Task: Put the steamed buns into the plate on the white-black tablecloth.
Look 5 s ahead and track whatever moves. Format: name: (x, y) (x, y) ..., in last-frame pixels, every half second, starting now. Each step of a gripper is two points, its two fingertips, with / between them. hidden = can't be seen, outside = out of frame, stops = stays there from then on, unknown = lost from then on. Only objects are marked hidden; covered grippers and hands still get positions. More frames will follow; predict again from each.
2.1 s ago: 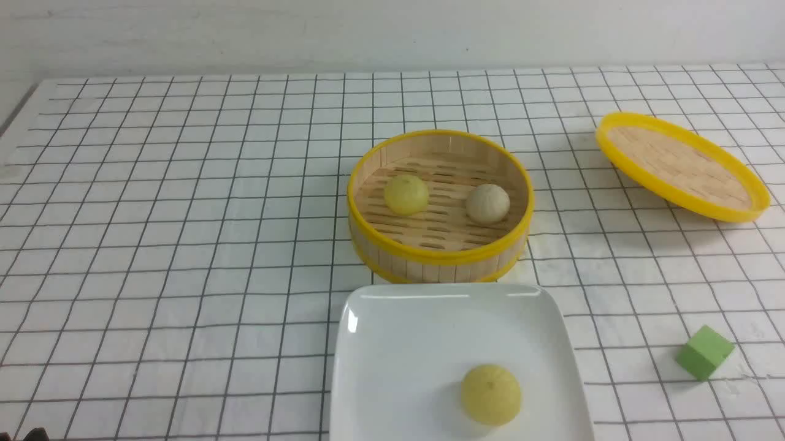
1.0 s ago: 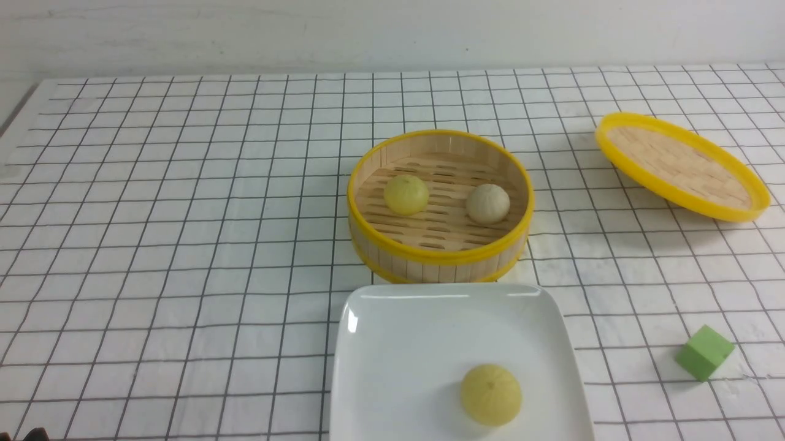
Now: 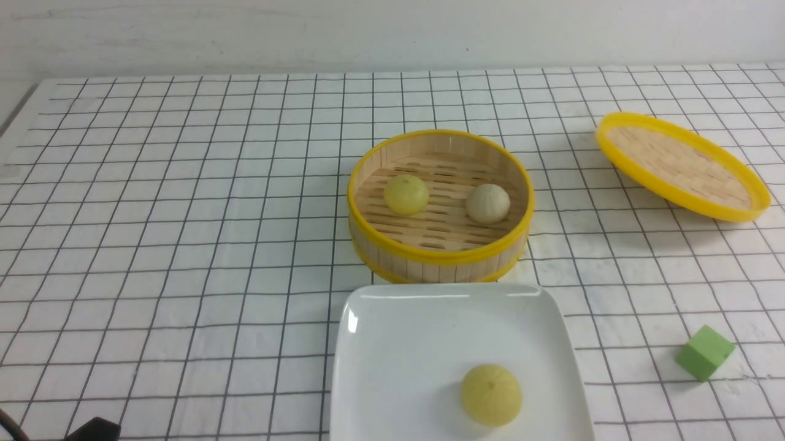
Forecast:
white steamed bun: (488, 203) (488, 203) (488, 203) (488, 203) (496, 215) (516, 245) (519, 269) (499, 283) (479, 297) (467, 305) (467, 305)
robot's left gripper: outside/(102, 431) (63, 388)/(63, 388) outside outside outside outside outside/(128, 439) outside/(125, 439) (104, 428)/(121, 421) (156, 311)/(156, 311) (368, 185)/(389, 185)
robot's right gripper: outside outside (648, 386)/(649, 386) (520, 256)/(526, 255) (475, 186)/(503, 179) (519, 163)/(522, 162) (487, 327)/(493, 324) (490, 303)/(523, 283) (780, 217)/(780, 217) outside outside

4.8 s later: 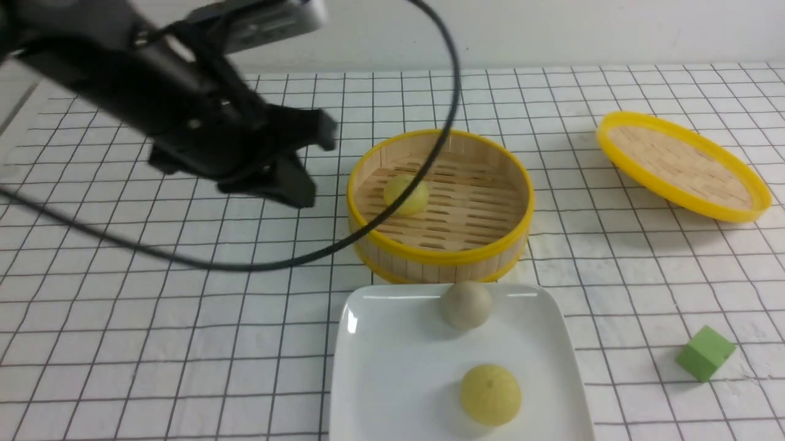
yellow steamed bun: (406, 195) (406, 195) (400, 191) (359, 176) (356, 347) (410, 367) (415, 379) stops
robot's left gripper: (311, 200)/(316, 199) (388, 177)/(425, 179) (397, 183)/(400, 184) (352, 57)/(355, 57) (355, 330)/(360, 331) (391, 317)/(429, 327) (390, 315)/(430, 325) (403, 326)/(408, 327) (405, 327)/(405, 327) (405, 321)/(405, 321) (385, 292)/(386, 292)

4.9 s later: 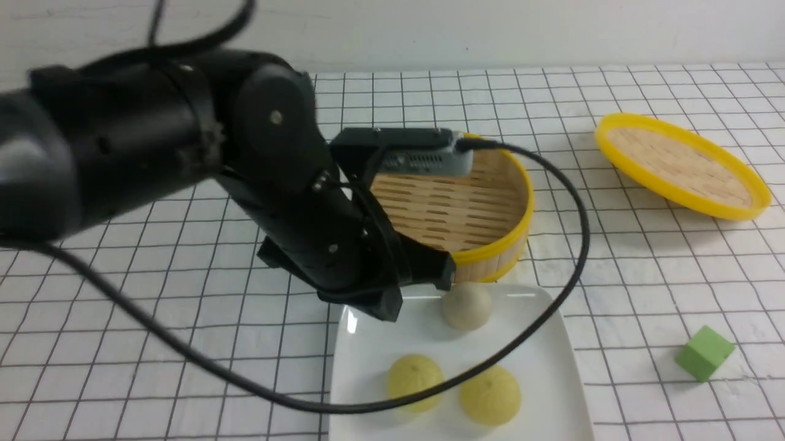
robot's left gripper: (392, 308)/(393, 309) (173, 291)/(175, 291) (207, 414)/(209, 414) (221, 440)/(223, 440) (215, 439)/(218, 440) (81, 410)/(88, 411) outside outside outside stops

